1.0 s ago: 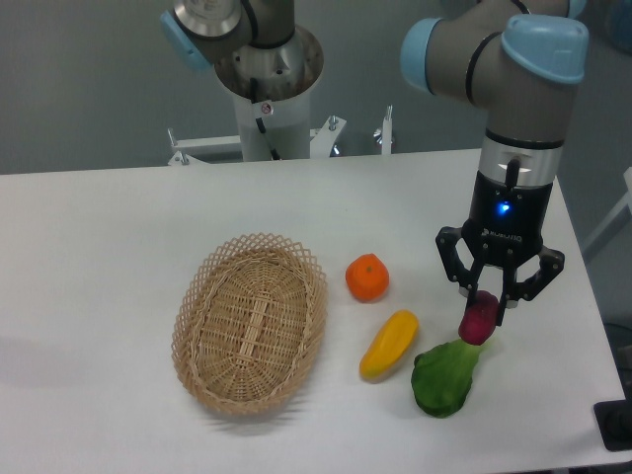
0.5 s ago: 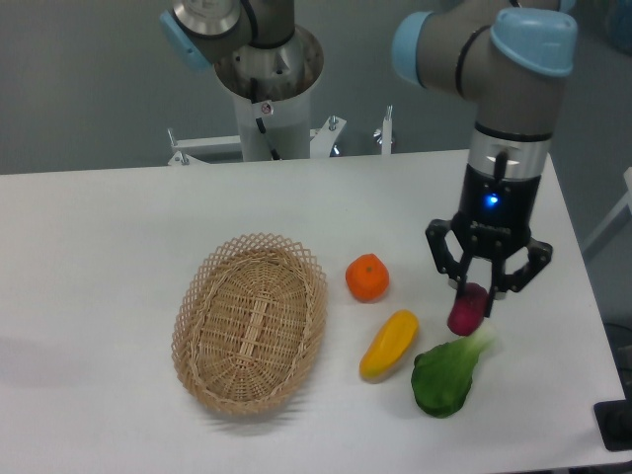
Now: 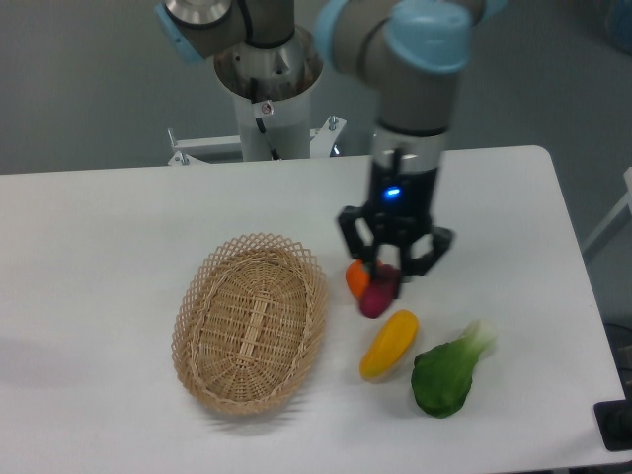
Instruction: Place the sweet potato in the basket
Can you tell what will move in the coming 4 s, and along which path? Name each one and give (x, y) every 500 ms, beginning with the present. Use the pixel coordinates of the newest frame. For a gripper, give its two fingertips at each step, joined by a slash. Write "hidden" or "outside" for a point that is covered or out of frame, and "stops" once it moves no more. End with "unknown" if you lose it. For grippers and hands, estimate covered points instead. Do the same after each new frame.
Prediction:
purple sweet potato: (379, 290) (272, 304) (255, 310) (254, 311) (254, 314) (255, 318) (255, 322) stops
gripper: (402, 290)/(383, 285) (285, 304)/(270, 298) (271, 308)/(259, 302) (265, 316)/(254, 308) (267, 319)/(251, 308) (279, 319)/(241, 295) (345, 324)/(296, 305) (435, 304)/(375, 287) (509, 261)/(446, 239)

